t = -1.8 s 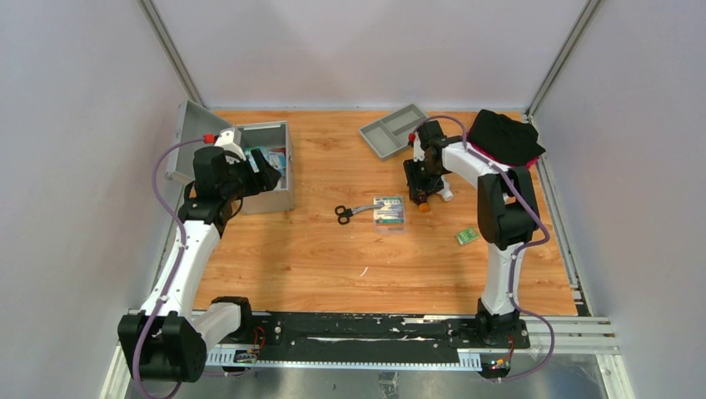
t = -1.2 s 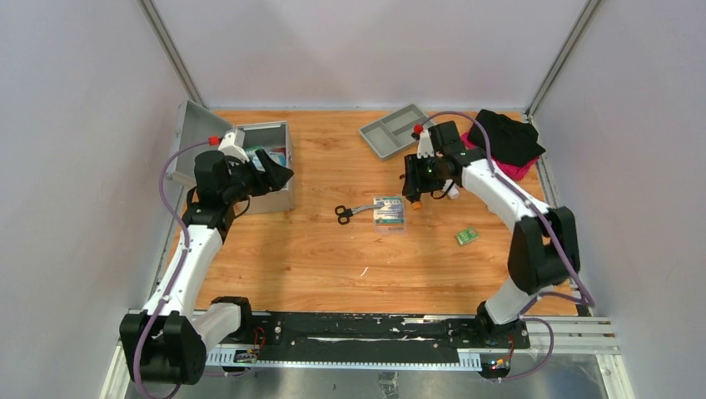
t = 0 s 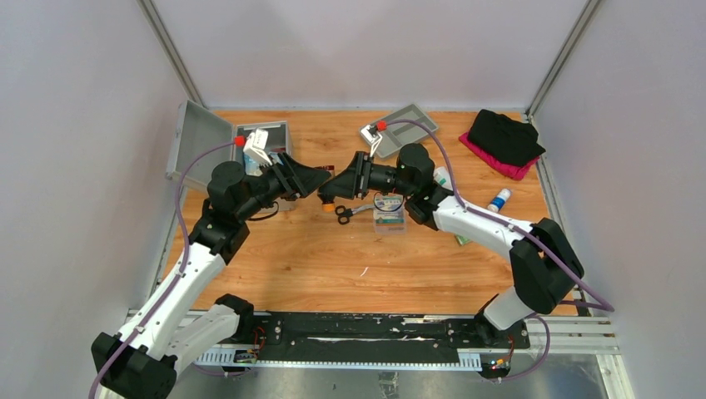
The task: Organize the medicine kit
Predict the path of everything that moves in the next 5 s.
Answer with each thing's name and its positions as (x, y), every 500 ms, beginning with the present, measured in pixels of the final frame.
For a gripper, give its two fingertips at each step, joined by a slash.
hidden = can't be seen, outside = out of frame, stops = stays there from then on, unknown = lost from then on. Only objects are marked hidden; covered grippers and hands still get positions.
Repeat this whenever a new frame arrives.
brown bottle with orange cap: (327, 187) (322, 187) (319, 186) (286, 168) (271, 166) (278, 173) (280, 174) (280, 174) (280, 174) (280, 174) hidden
white bottle with green label: (447, 184) (447, 184) (447, 184) hidden hidden hidden (447, 184) (447, 184) (446, 184) (440, 182) (393, 178)
robot's left gripper: (318, 174)/(329, 172) (319, 173)/(327, 171) (314, 172)/(325, 172) (266, 140)/(279, 138) (265, 156)/(278, 154) (264, 161)/(284, 158) (251, 157)/(275, 153) (253, 163)/(277, 158) (254, 163)/(277, 158) (255, 163)/(279, 158) (275, 171)/(296, 160)
robot's right gripper: (319, 189)/(322, 187) (314, 190)/(318, 187) (330, 194)/(344, 188) (359, 210)/(377, 203) (369, 217)/(389, 210) (396, 204)/(421, 201) (425, 178)/(455, 173) (438, 189)/(463, 183) (435, 194)/(457, 189) (442, 194)/(450, 192) (402, 187)/(409, 186)

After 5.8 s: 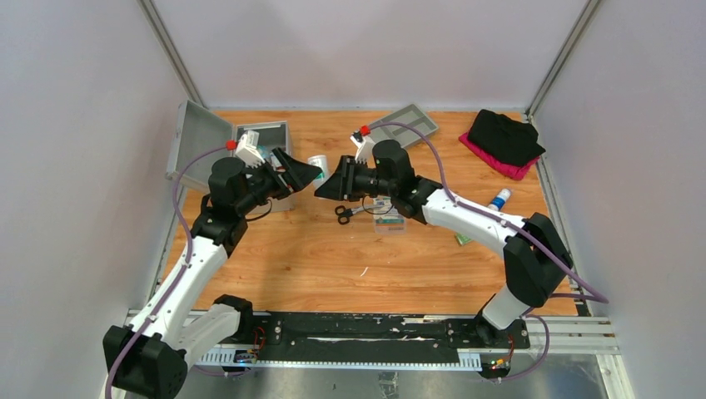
white bottle with green label: (320, 172) (309, 180) (303, 181) (270, 169) (261, 174) (254, 180) stops
robot's left gripper: (302, 177)/(320, 168) (307, 175)/(318, 170) (306, 178)/(316, 174) (264, 152)/(279, 150) (253, 166)/(268, 167) (243, 174)/(265, 174) (242, 161)/(271, 157) (262, 164)/(291, 161) stops
robot's right gripper: (315, 194)/(321, 194) (303, 200)/(308, 199) (319, 203)/(329, 199) (360, 217)/(376, 208) (372, 225)/(389, 213) (395, 214)/(418, 206) (443, 194)/(469, 197) (482, 189)/(505, 204) (496, 194)/(517, 210) (490, 200)/(509, 213) (490, 200)/(505, 210)

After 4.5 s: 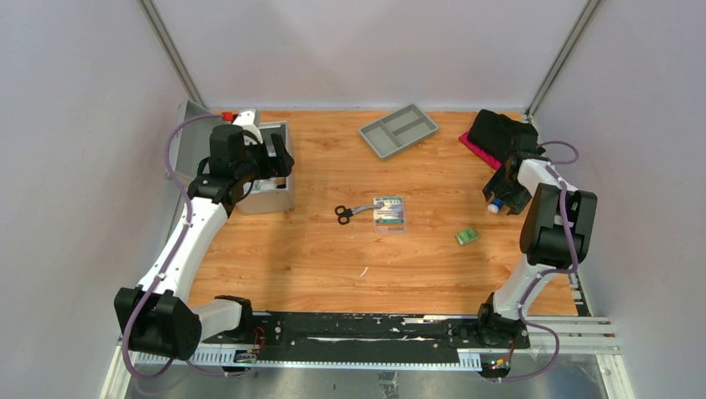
brown bottle with orange cap: (280, 174) (280, 174) (280, 174) (280, 174) hidden hidden (309, 219) stops
white bottle with green label: (252, 180) (252, 180) (252, 180) (252, 180) hidden hidden (277, 220) hidden hidden (277, 220) (277, 220)
slim white and blue bottle: (500, 201) (499, 201) (494, 199) (476, 194) (453, 198) (431, 203) (367, 182) (306, 171) (310, 192) (312, 195) hidden
grey metal box with hinged lid: (235, 160) (235, 160) (235, 160) (237, 162) (249, 174) (261, 187) stops
white gauze packet: (265, 180) (265, 180) (265, 180) (265, 180) hidden hidden (292, 222) stops
robot's left gripper: (264, 162)/(293, 160) (263, 162)/(292, 159) (262, 162)/(291, 159) (273, 175)/(299, 170) (288, 189)/(316, 189) (311, 225)/(339, 226) (272, 187)/(307, 189) (253, 206)/(290, 208) (267, 204)/(302, 208) (287, 211)/(307, 210) (300, 214)/(320, 213)
robot's right gripper: (490, 200)/(509, 212) (490, 200)/(505, 210) (490, 202)/(495, 205) (467, 190)/(472, 193) (443, 202)/(449, 204) (425, 206)/(430, 207) (356, 185)/(362, 184) (298, 178)/(305, 176) (314, 177)/(329, 172) (376, 201)/(390, 196) (393, 212)/(407, 209)

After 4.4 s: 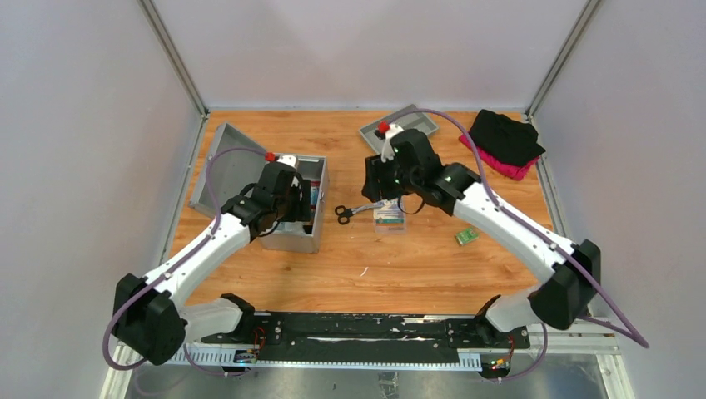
brown bottle with orange cap: (309, 219) (310, 219) (311, 219) (310, 216) (306, 202) (315, 206) (345, 225) (371, 243) stops
slim white and blue bottle: (312, 195) hidden hidden hidden hidden hidden hidden (287, 201) (287, 201) hidden hidden
robot's left gripper: (286, 209)/(310, 209) (301, 212)/(318, 211) (302, 218)/(321, 217) (305, 215)/(318, 214) (298, 199)/(311, 199) (303, 183)/(315, 183) (358, 211)/(369, 214) (367, 240)/(378, 243) (357, 240)/(376, 247) (336, 196)/(360, 205) (281, 203)/(300, 207)
robot's right gripper: (363, 191)/(377, 186) (392, 212)/(406, 209) (393, 212)/(406, 209) (394, 212)/(407, 209) (392, 213)/(405, 211) (370, 203)/(382, 202) (429, 190)/(444, 190) (453, 199)/(470, 200) (451, 200)/(469, 200) (451, 200)/(470, 201) (440, 206)/(459, 205)

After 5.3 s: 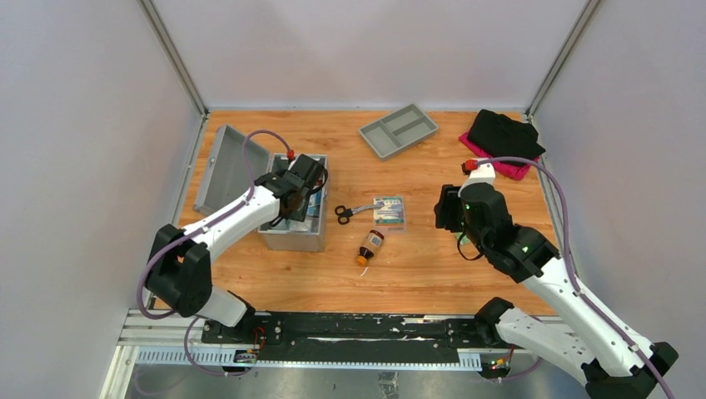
white bottle with green label: (279, 219) hidden hidden hidden (275, 218) (283, 218) (286, 218) (287, 217) (287, 215) (289, 212) (291, 208)
grey metal box with hinged lid: (265, 190) (264, 190) (264, 190) (263, 190) (268, 191) (276, 194) stops
white gauze packet: (298, 222) (296, 221) (296, 220) (296, 216) (303, 214) (313, 214) (315, 216) (315, 214) (316, 213) (318, 210) (322, 209)
robot's left gripper: (274, 210)/(292, 214) (268, 216)/(289, 220) (269, 217)/(284, 220) (265, 198)/(281, 200) (266, 197)/(282, 200) (281, 200)/(297, 203) (287, 201)/(303, 204) (283, 195)/(299, 198) (281, 196)/(297, 198) (285, 192)/(301, 194) (289, 197)/(305, 199)
robot's right gripper: (437, 206)/(455, 205) (427, 207)/(445, 205) (426, 207)/(444, 206) (424, 209)/(442, 208) (423, 209)/(441, 208) (423, 210)/(440, 209) (421, 211)/(438, 210) (362, 207)/(376, 205) (330, 196)/(340, 193) (320, 206)/(324, 206) (327, 207)/(327, 207)

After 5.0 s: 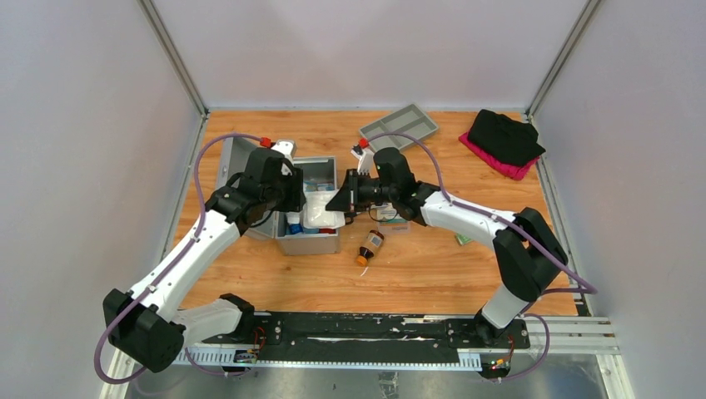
brown bottle with orange cap: (370, 248) (370, 248) (370, 248) (369, 248) (368, 249) (359, 246) (347, 242) stops
white bottle with green label: (291, 208) (344, 214) (392, 223) (417, 245) (414, 253) (409, 248) (404, 241) stops
white gauze packet: (322, 209) (369, 220) (413, 233) (436, 257) (435, 263) (439, 257) (443, 247) (379, 212) (319, 195) (311, 206) (310, 209)
robot's left gripper: (289, 197)/(305, 199) (320, 193)/(335, 196) (391, 211)/(404, 216) (411, 235)/(423, 241) (408, 243)/(420, 249) (391, 241)/(409, 249) (383, 221)/(408, 233) (299, 164)/(337, 171) (235, 188)/(276, 186) (245, 198)/(285, 198) (268, 203)/(305, 207)
robot's right gripper: (327, 207)/(327, 207) (354, 204)/(354, 204) (420, 232)/(420, 232) (441, 255)/(441, 255) (441, 260)/(441, 260) (442, 260)/(442, 260) (447, 246)/(447, 246) (385, 208)/(385, 208) (311, 188)/(312, 188) (319, 189)/(330, 186) (378, 191)/(398, 188)

